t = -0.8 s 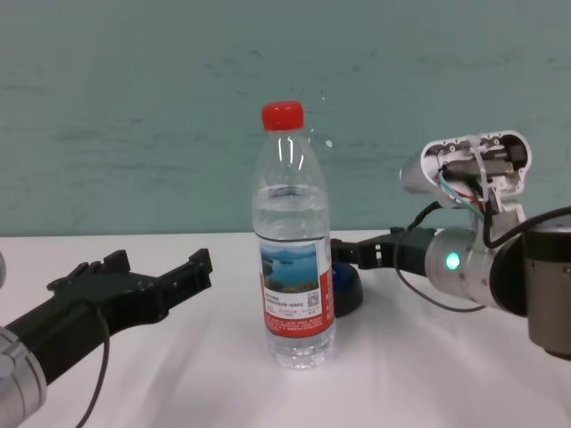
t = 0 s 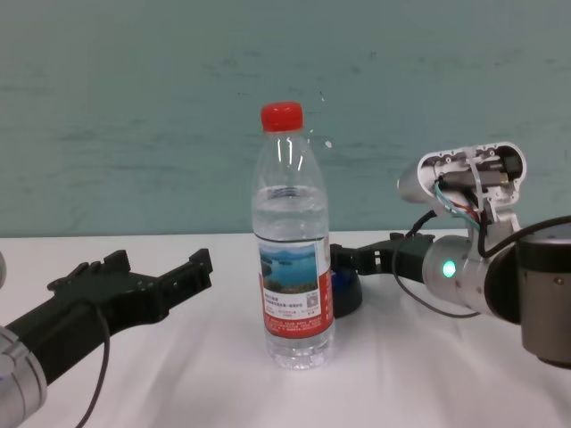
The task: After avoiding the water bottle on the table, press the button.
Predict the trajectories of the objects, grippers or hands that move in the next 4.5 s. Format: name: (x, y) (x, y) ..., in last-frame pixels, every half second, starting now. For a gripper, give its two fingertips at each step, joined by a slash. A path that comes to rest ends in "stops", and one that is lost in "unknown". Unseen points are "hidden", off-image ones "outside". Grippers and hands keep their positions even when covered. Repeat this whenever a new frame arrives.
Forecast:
robot's right gripper: (324, 249)/(382, 242) (330, 243)/(388, 237) (347, 224)/(408, 220) (366, 211)/(429, 207) (378, 210)/(443, 206) (387, 210)/(457, 206) (394, 212)/(466, 210) (394, 223)/(468, 219) (399, 239)/(476, 236) (400, 243)/(477, 241)

